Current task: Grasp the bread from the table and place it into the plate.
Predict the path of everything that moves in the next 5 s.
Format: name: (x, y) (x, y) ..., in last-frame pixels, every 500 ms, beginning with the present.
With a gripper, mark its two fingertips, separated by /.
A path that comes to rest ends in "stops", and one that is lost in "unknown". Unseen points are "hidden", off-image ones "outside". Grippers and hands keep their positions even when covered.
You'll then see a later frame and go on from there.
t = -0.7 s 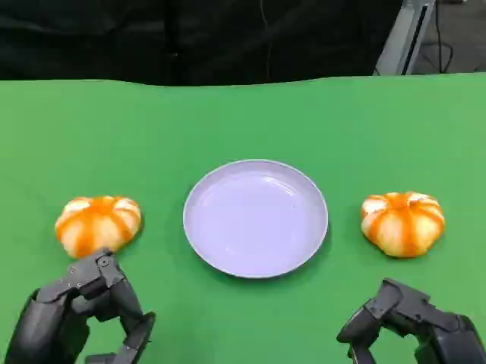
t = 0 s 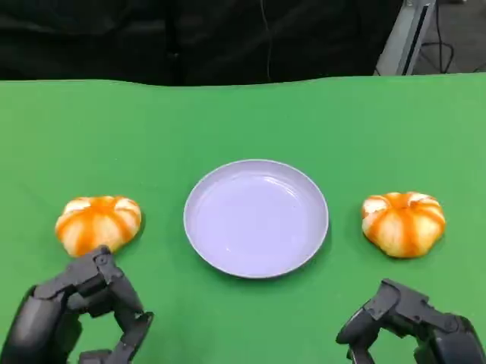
orange striped bread roll: (98, 225) (98, 225) (98, 225) (107, 216) (129, 193) (164, 183) (219, 190) (247, 206) (257, 227) stops
left gripper: (150, 314)/(137, 328) (129, 288)/(130, 280) (109, 262)/(123, 231) (108, 237)/(127, 194) (136, 213)/(149, 174) (174, 203)/(186, 166) (226, 212)/(243, 176) (242, 225)/(271, 173) (235, 240)/(279, 161) (231, 226)/(235, 142) (158, 259)/(169, 220)
right gripper: (354, 347)/(339, 340) (351, 347)/(337, 340) (349, 348)/(334, 341) (347, 349)/(332, 342) (345, 349)/(331, 342) (345, 351)/(330, 344) (344, 354)/(328, 347) (344, 356)/(328, 348) (344, 356)/(328, 349) (342, 353)/(327, 347) (339, 355)/(321, 349)

